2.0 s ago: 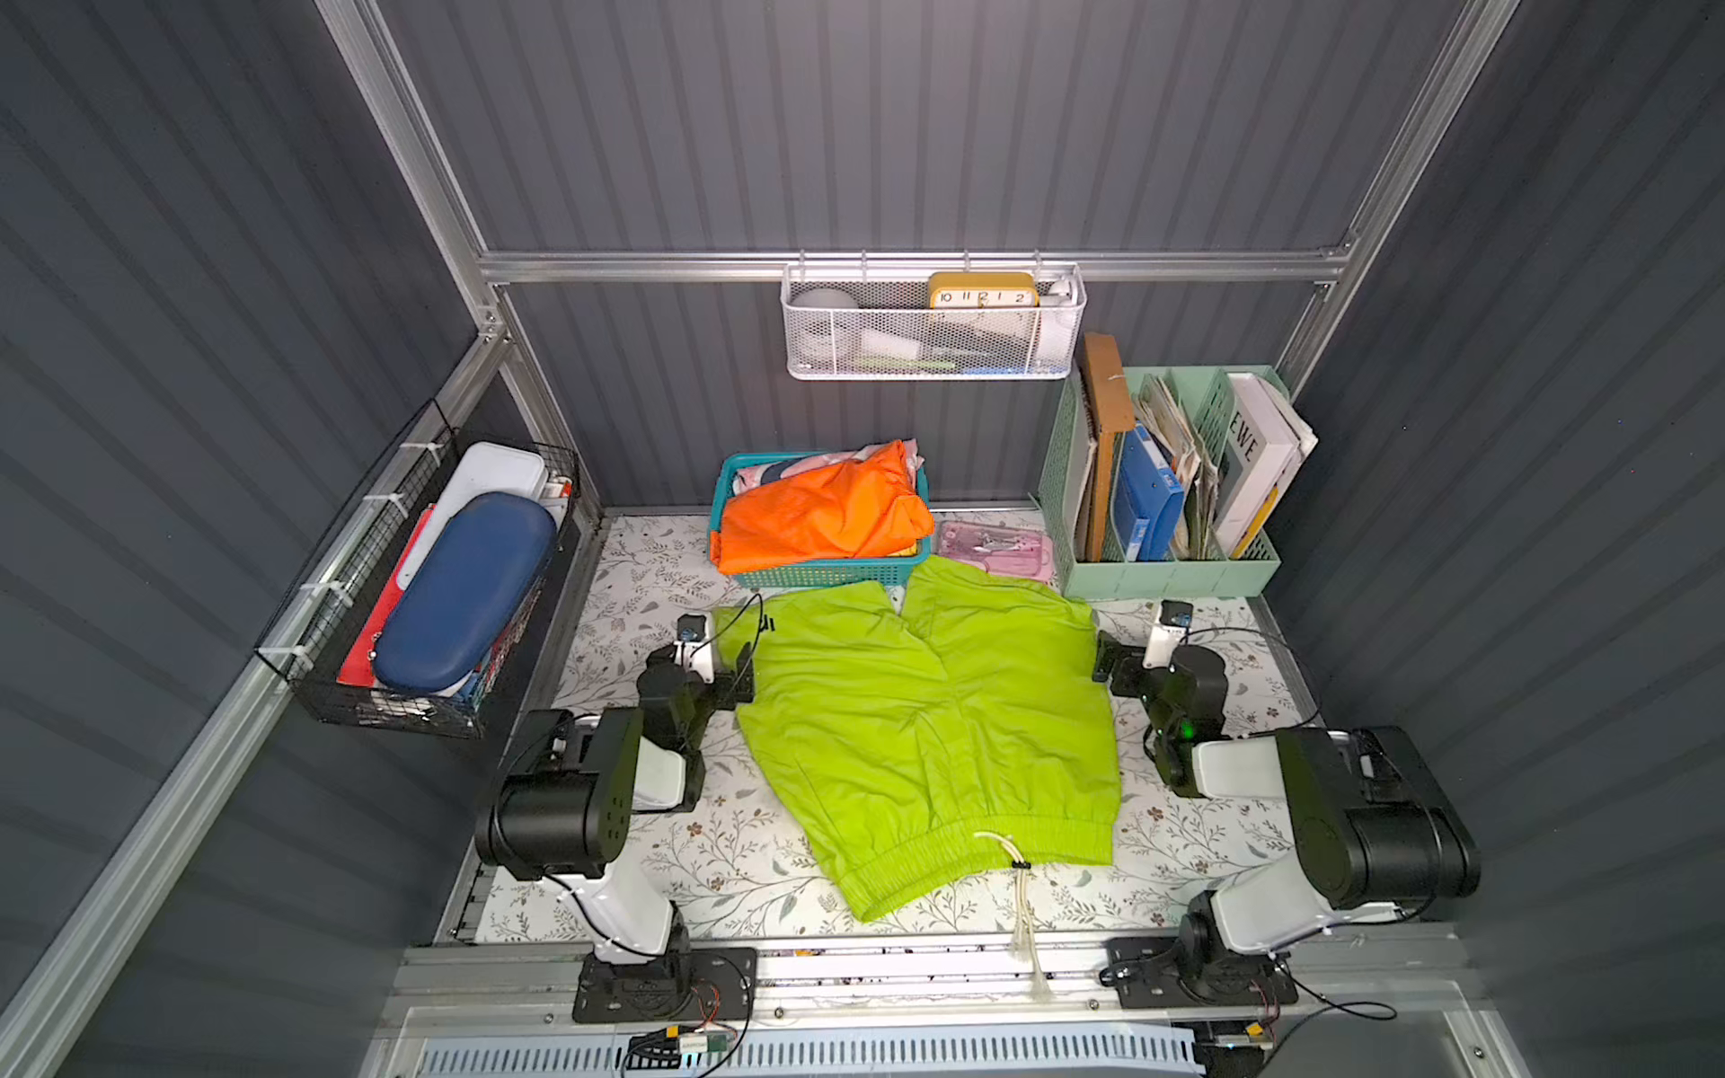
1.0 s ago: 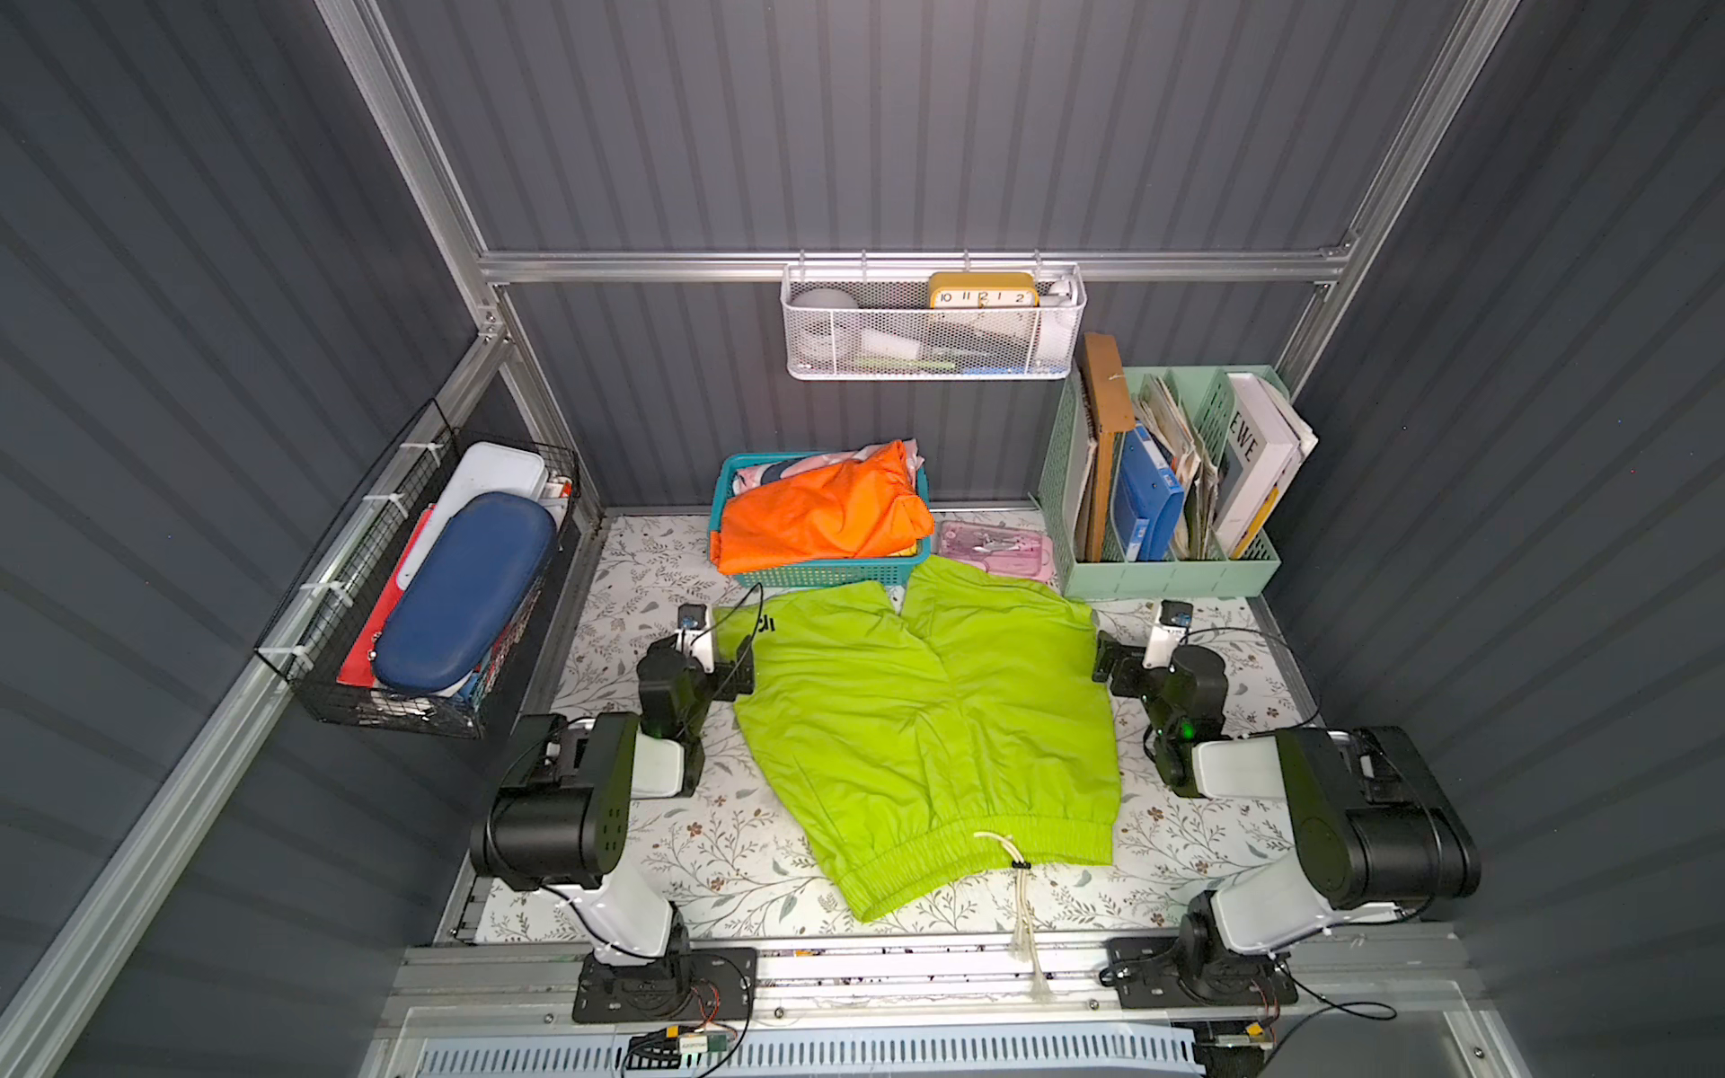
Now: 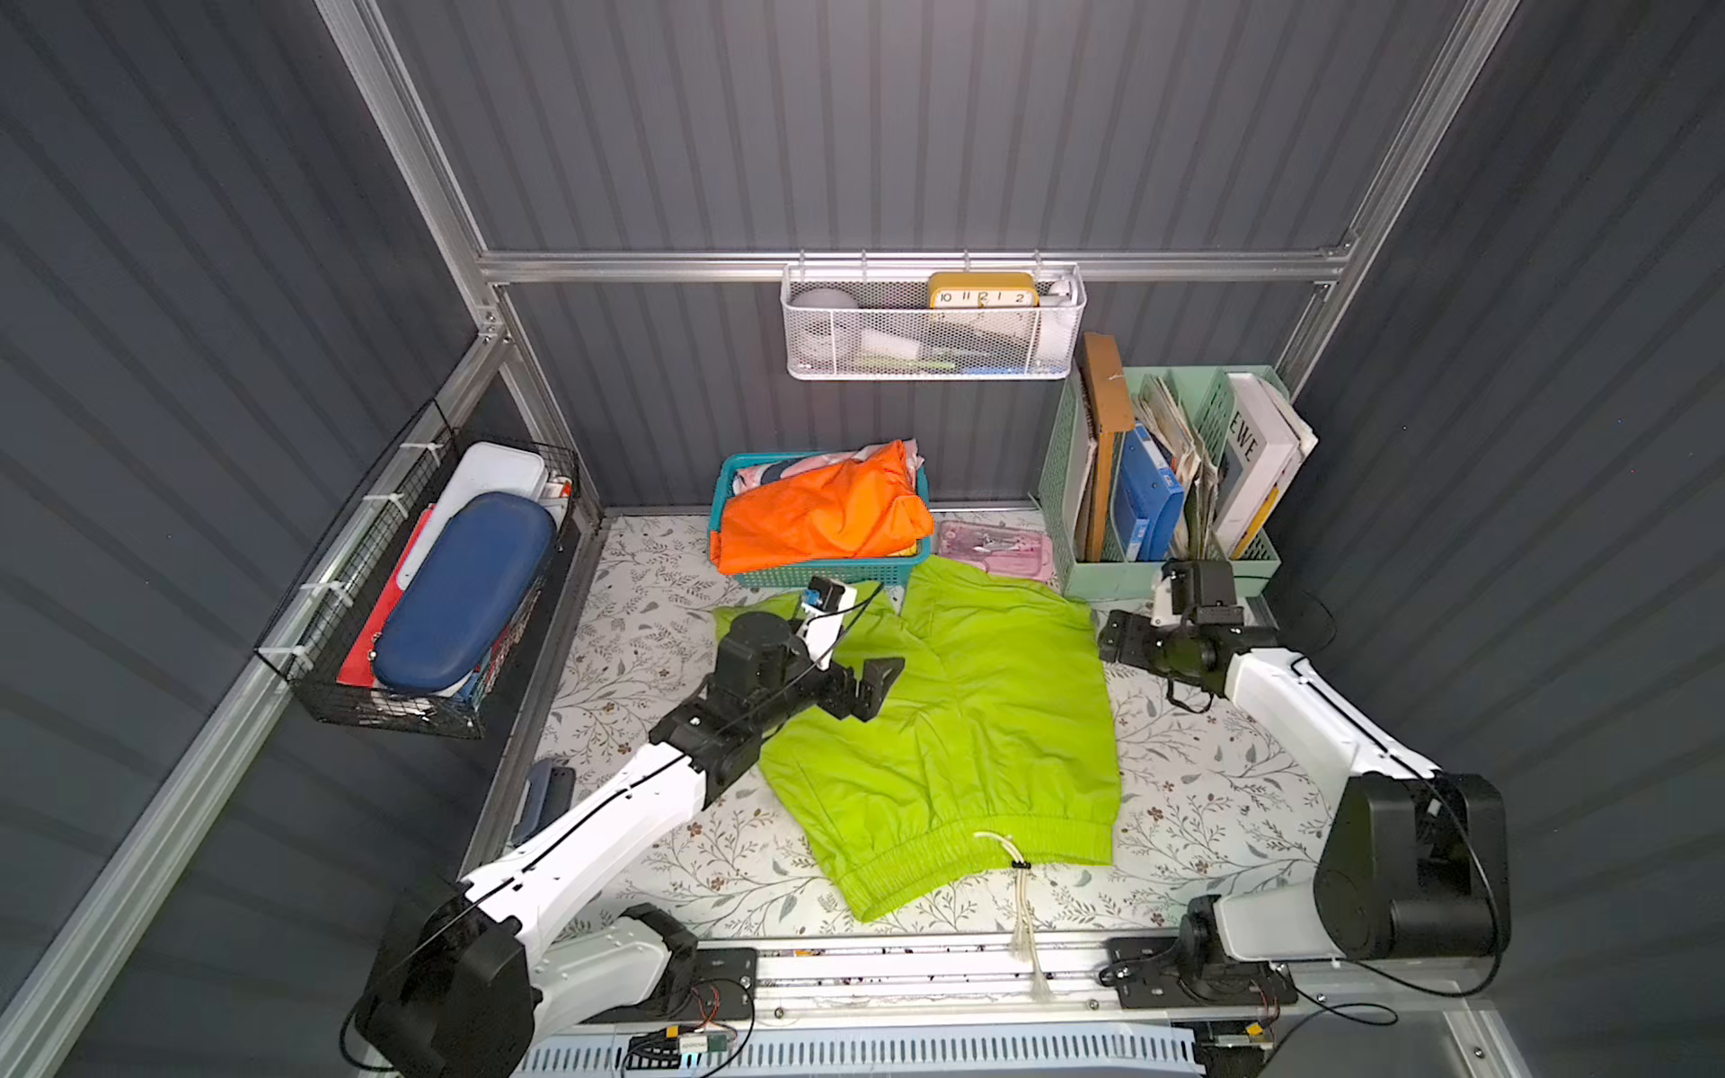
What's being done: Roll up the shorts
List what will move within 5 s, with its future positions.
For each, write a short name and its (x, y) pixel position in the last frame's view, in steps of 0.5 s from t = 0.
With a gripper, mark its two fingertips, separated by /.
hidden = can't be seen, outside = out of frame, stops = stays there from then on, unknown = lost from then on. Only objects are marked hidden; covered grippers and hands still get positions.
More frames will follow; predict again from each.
robot's left gripper: (842, 630)/(899, 660) (851, 722)/(858, 722) (827, 756)/(829, 756) (774, 729)/(775, 728) (832, 598)/(887, 616) (969, 696)/(1020, 744) (1023, 751)/(1072, 810) (1033, 807)/(1085, 868) (1027, 825)/(1068, 867) (1046, 841)/(1049, 844) (1098, 808)/(1101, 812)
robot's right gripper: (1102, 635)/(1158, 647) (1083, 680)/(1132, 692) (1068, 693)/(1115, 703) (1037, 705)/(1081, 715) (1070, 646)/(1122, 661) (1072, 626)/(1119, 641) (1057, 627)/(1101, 642) (1050, 635)/(1089, 648) (1044, 637)/(1078, 649) (1062, 648)/(1062, 648) (1103, 610)/(1104, 610)

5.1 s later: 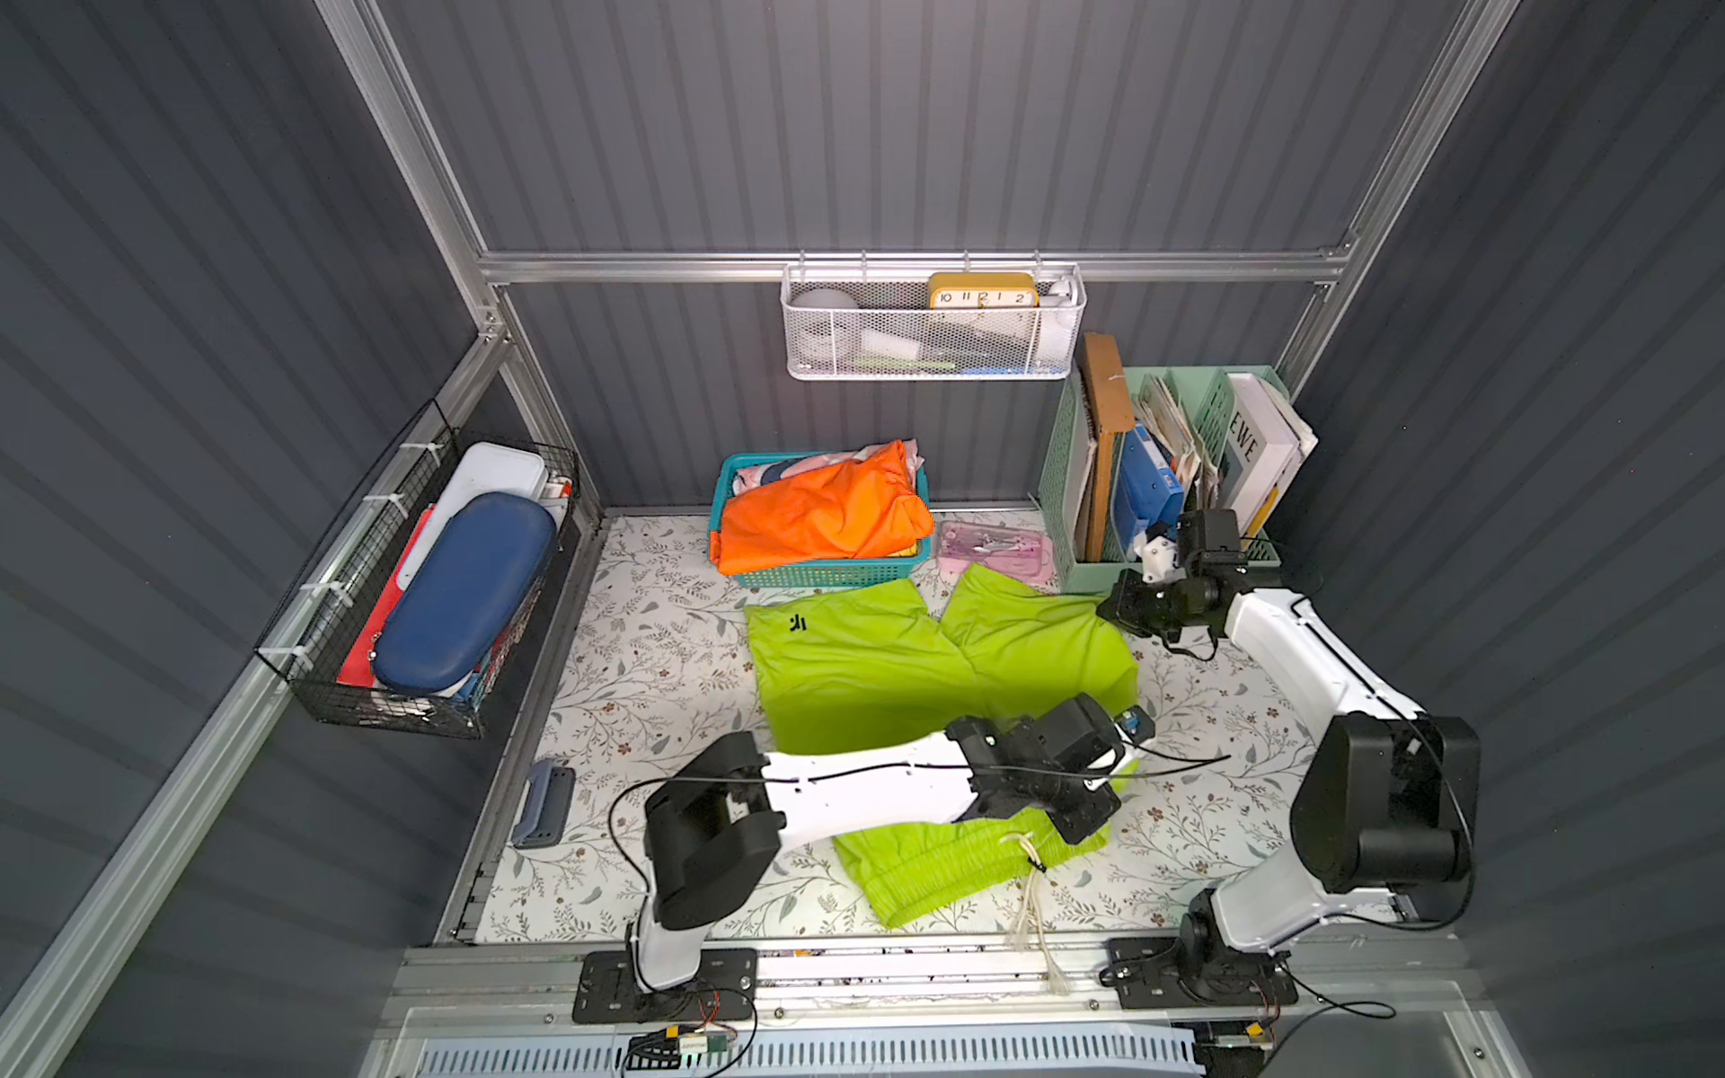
lime green shorts: (949, 728) (920, 742) (914, 751) (922, 745) (978, 738) (1011, 733) (990, 731) (970, 733) stops
robot's left gripper: (1105, 795)/(1108, 799) (1008, 795)/(1012, 798) (934, 818)/(938, 820) (912, 807)/(917, 808) (941, 769)/(945, 772) (956, 779)/(960, 781) (931, 799)/(934, 801) (902, 809)/(919, 814) (877, 822)/(906, 829) (868, 770)/(926, 787) (936, 723)/(937, 724)
robot's right gripper: (1100, 608)/(1100, 608) (957, 604)/(957, 604) (896, 672)/(896, 672) (937, 675)/(937, 675) (1028, 673)/(1028, 673) (1043, 622)/(1043, 622) (966, 583)/(966, 583) (911, 606)/(911, 606) (883, 614)/(906, 611) (925, 614)/(932, 613) (960, 637)/(960, 637)

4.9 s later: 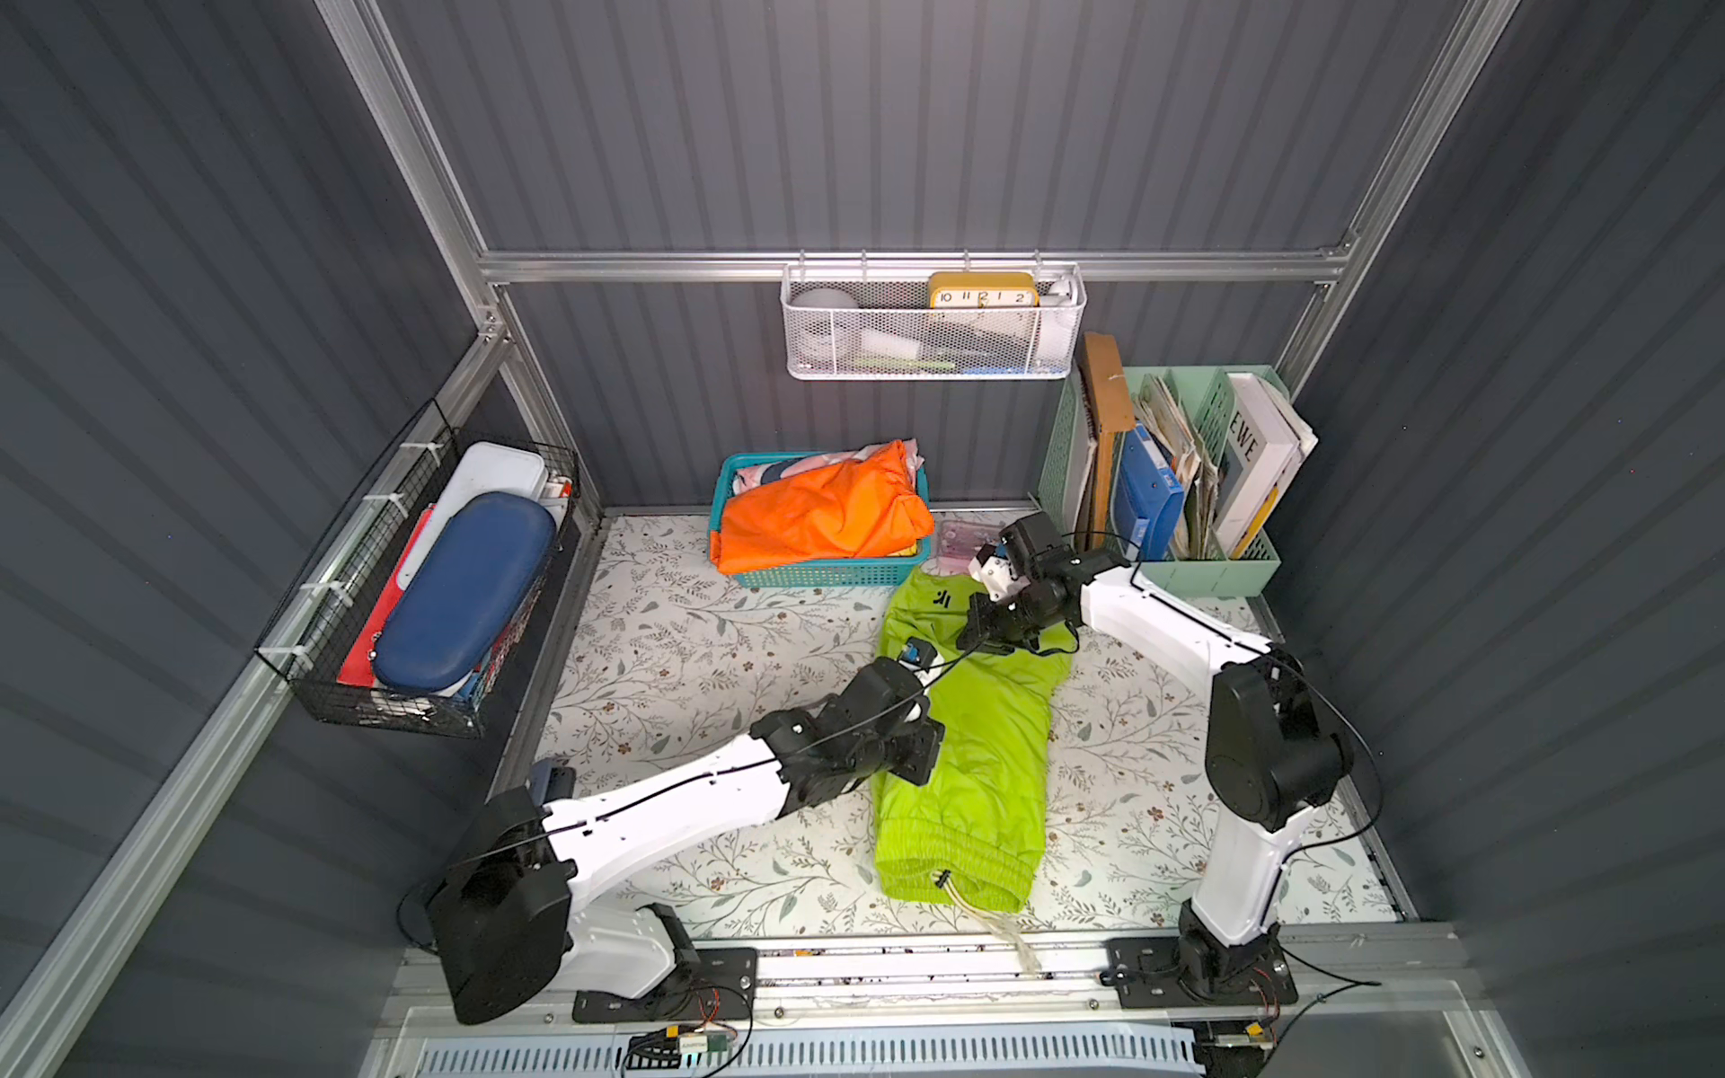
robot's left gripper: (933, 729)/(934, 730) (933, 744)/(935, 745) (897, 797)/(899, 797) (895, 807)/(897, 808) stops
robot's right gripper: (958, 641)/(958, 641) (953, 654)/(953, 654) (946, 631)/(946, 631) (959, 586)/(959, 586) (946, 613)/(973, 620) (918, 639)/(947, 643) (929, 630)/(929, 630) (922, 574)/(942, 574) (946, 593)/(967, 591) (977, 660)/(977, 660) (960, 633)/(960, 633)

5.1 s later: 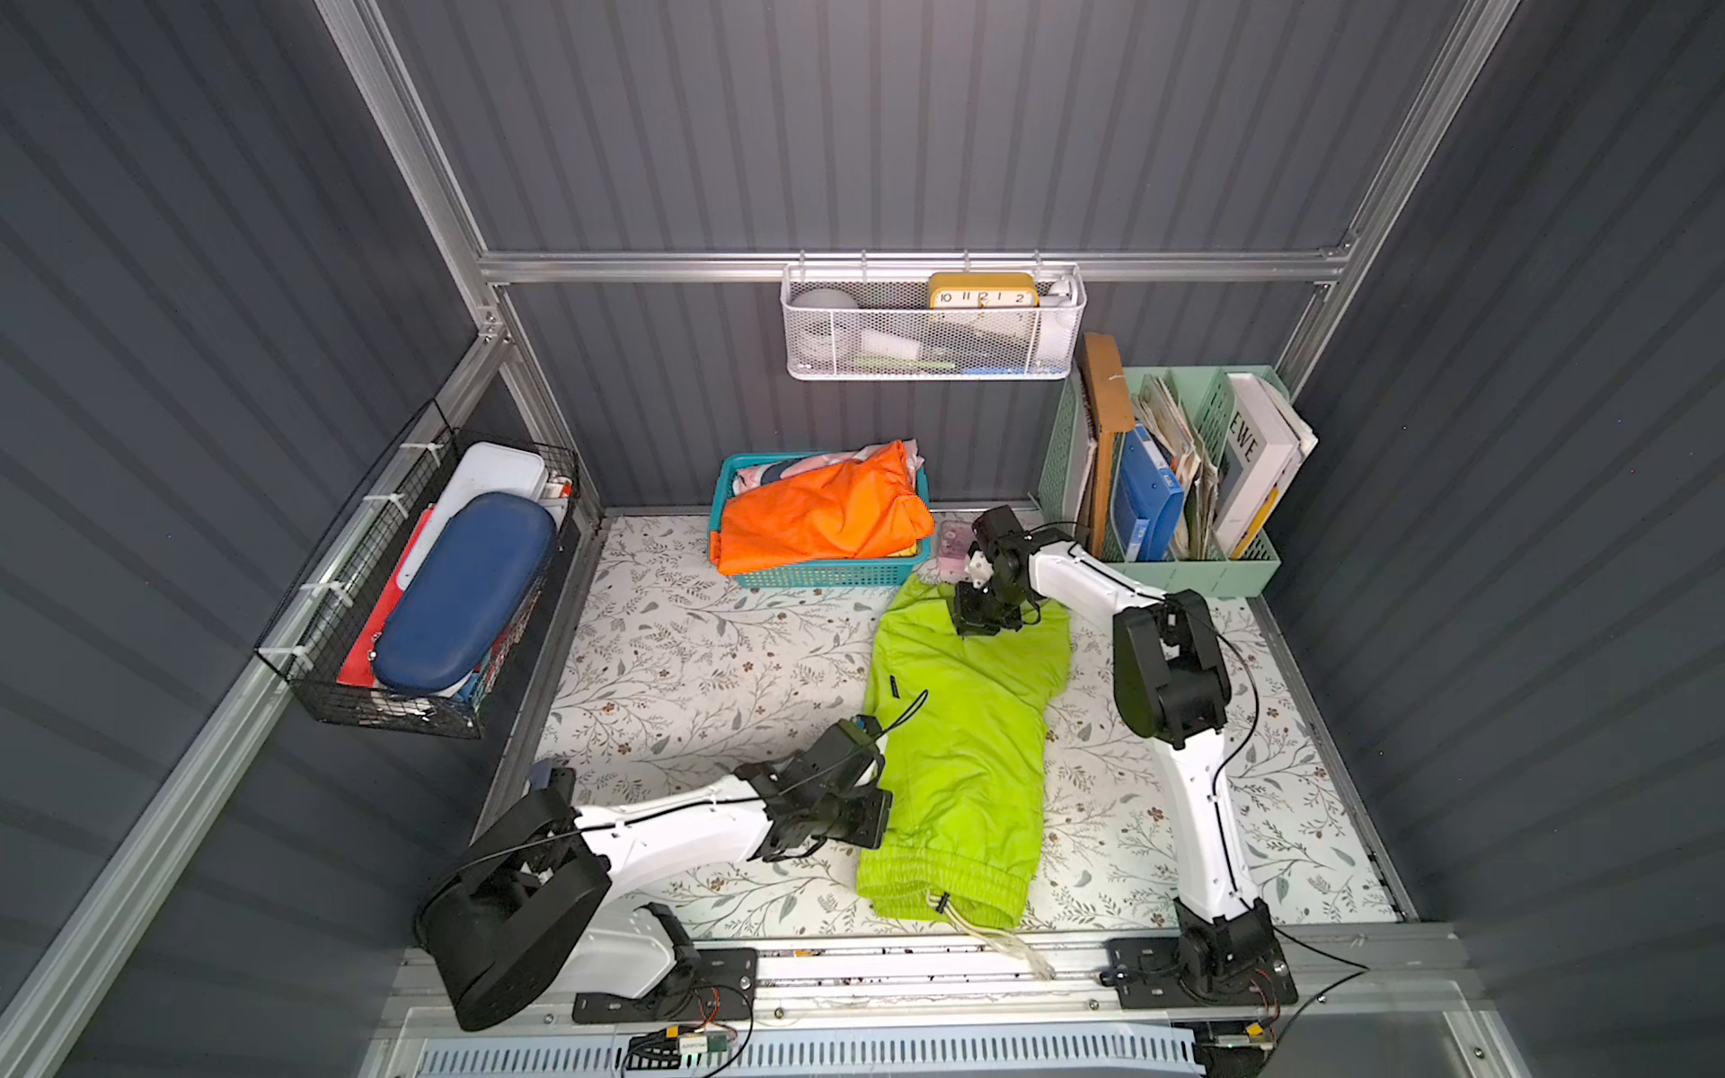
lime green shorts: (962, 744) (957, 755) (957, 755) (956, 748) (951, 714) (949, 696) stops
robot's left gripper: (882, 817)/(884, 817) (875, 826)/(876, 826) (910, 765)/(911, 765) (932, 744)/(933, 744) (902, 763)/(904, 763) (901, 675)/(902, 675) (928, 667)/(929, 668) (925, 782)/(926, 782) (912, 803)/(913, 803) stops
robot's right gripper: (959, 626)/(959, 626) (967, 581)/(974, 582) (994, 603)/(1032, 608) (1008, 738)/(1048, 751) (1000, 719)/(1007, 722) (993, 646)/(1020, 659) (1005, 727)/(1050, 750) (997, 797)/(1043, 826) (962, 787)/(999, 815) (943, 795)/(969, 817) (956, 804)/(962, 809)

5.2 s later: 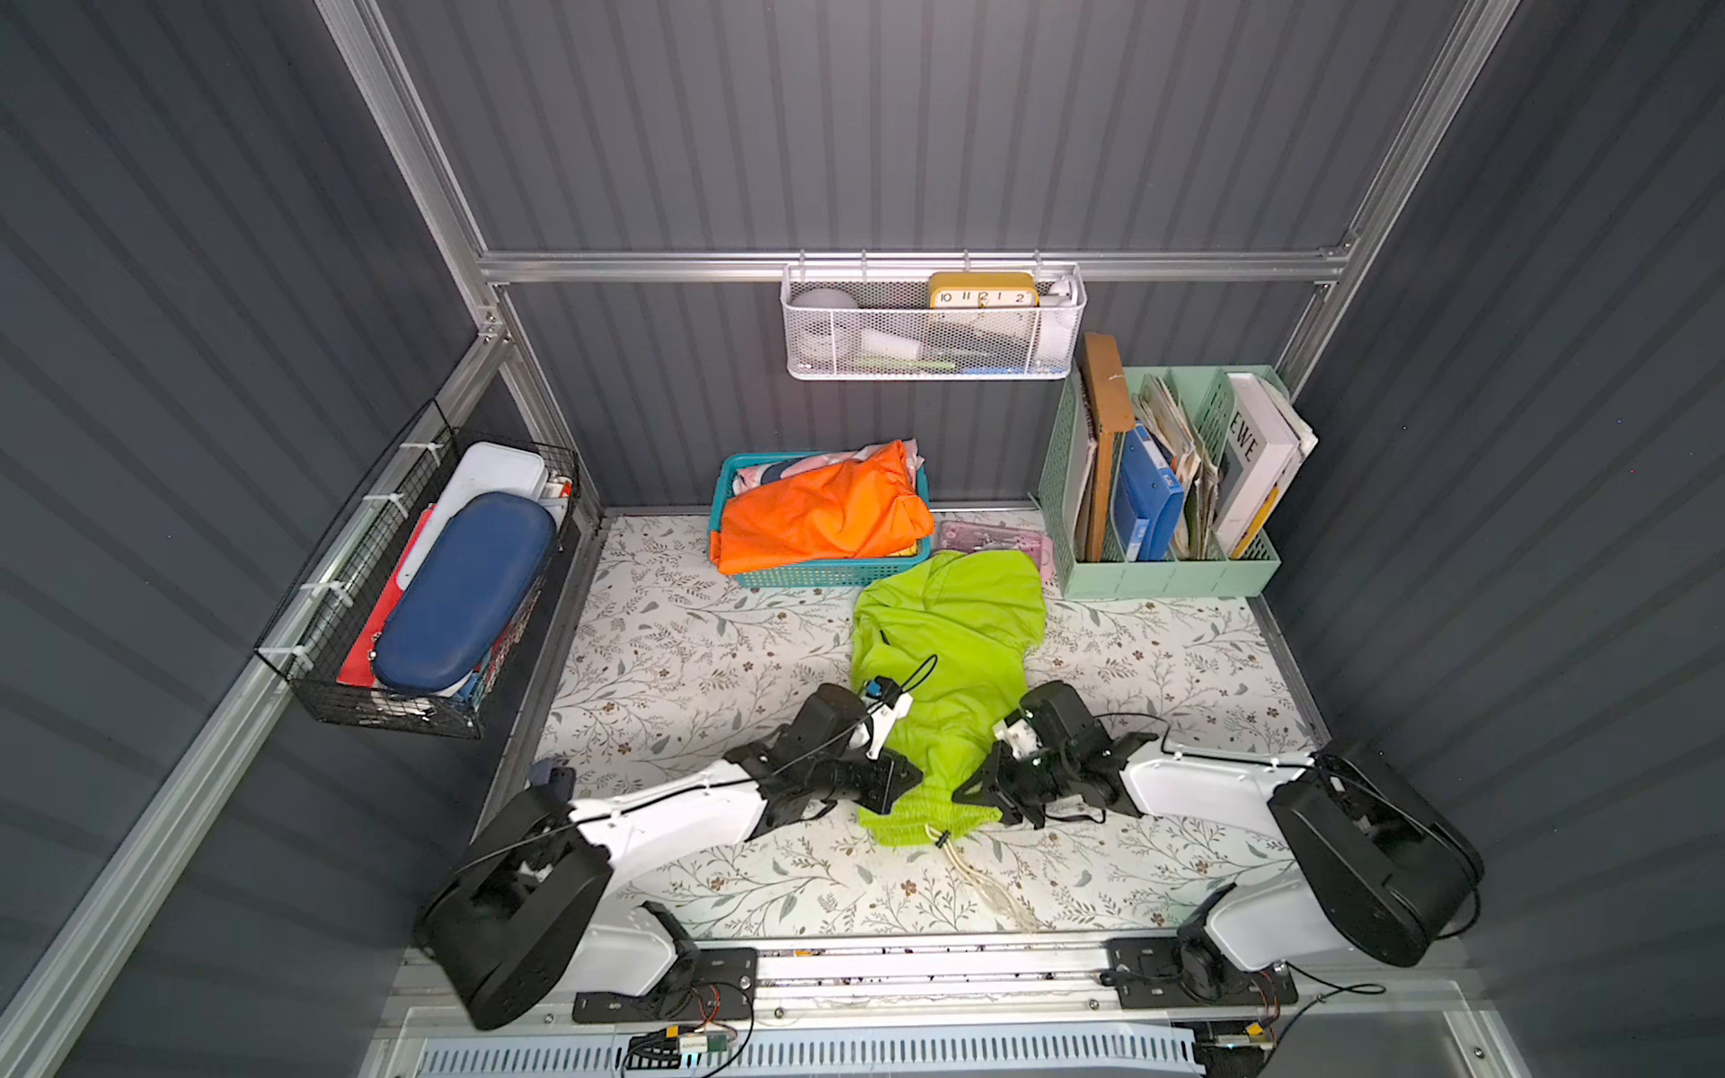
lime green shorts: (946, 690) (954, 668) (956, 661) (957, 655) (957, 655) (957, 655) (961, 658) (976, 669) (989, 680) stops
robot's left gripper: (917, 776)/(919, 777) (894, 701)/(943, 745) (930, 708)/(971, 777) (932, 717)/(969, 786) (930, 726)/(966, 783) (926, 741)/(959, 791) (943, 762)/(951, 775) (958, 759)/(962, 771) (974, 780)/(976, 789) stops
robot's right gripper: (954, 793)/(960, 798) (955, 753)/(960, 760) (953, 741)/(957, 748) (958, 732)/(961, 739) (963, 738)/(966, 745) (965, 733)/(968, 740) (973, 735)/(976, 743) (1011, 726)/(1040, 758) (1052, 724)/(1095, 737) (1057, 729)/(1100, 697) (1051, 809)/(1061, 741)

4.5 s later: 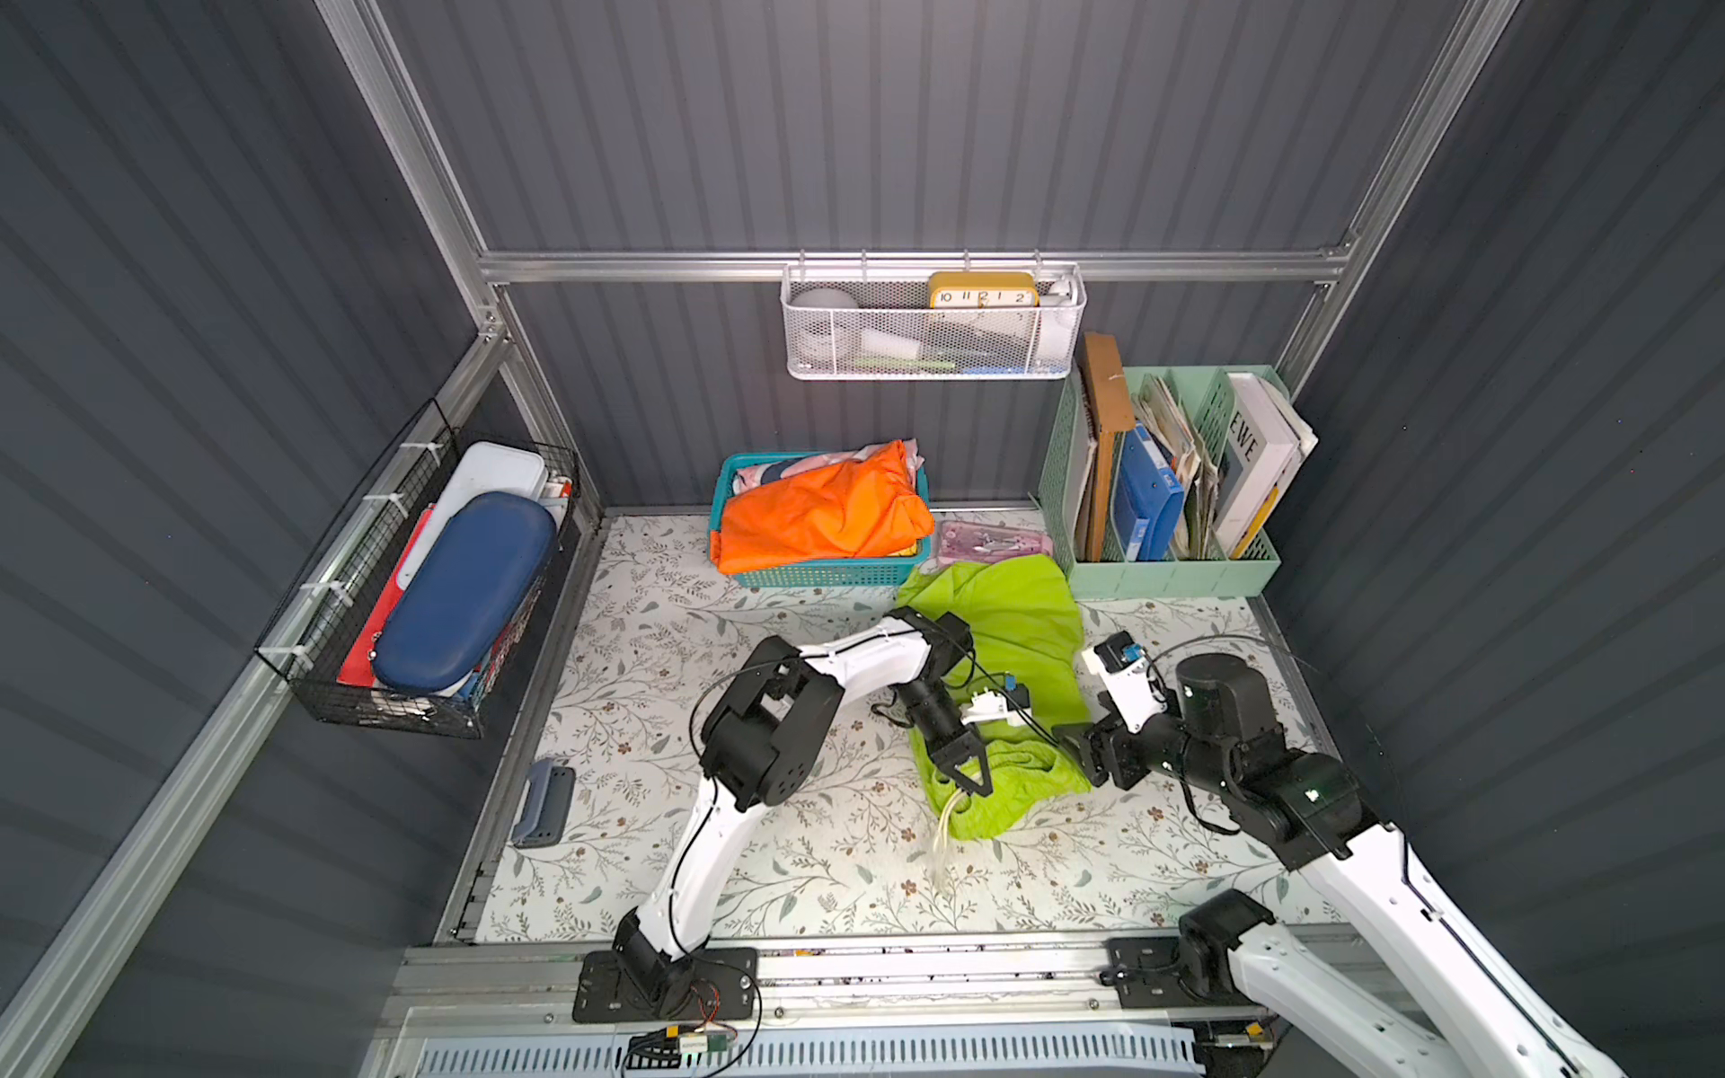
robot's left gripper: (985, 789)/(987, 793) (982, 783)/(984, 787) (980, 783)/(983, 786) (980, 783)/(982, 786) (979, 782)/(982, 785) (979, 782)/(982, 785) (978, 782)/(982, 785) (972, 781)/(978, 788) (942, 746)/(961, 779) (881, 658)/(911, 702) (849, 597)/(888, 656)
robot's right gripper: (1056, 733)/(1097, 697) (1050, 811)/(1059, 743) (1041, 804)/(1030, 741) (1038, 761)/(1033, 701) (1047, 836)/(1022, 774) (1038, 805)/(1011, 747) (1038, 790)/(1018, 731) (1014, 772)/(1007, 742) (1013, 769)/(1013, 764) (1015, 781)/(1015, 775) (997, 788)/(997, 783)

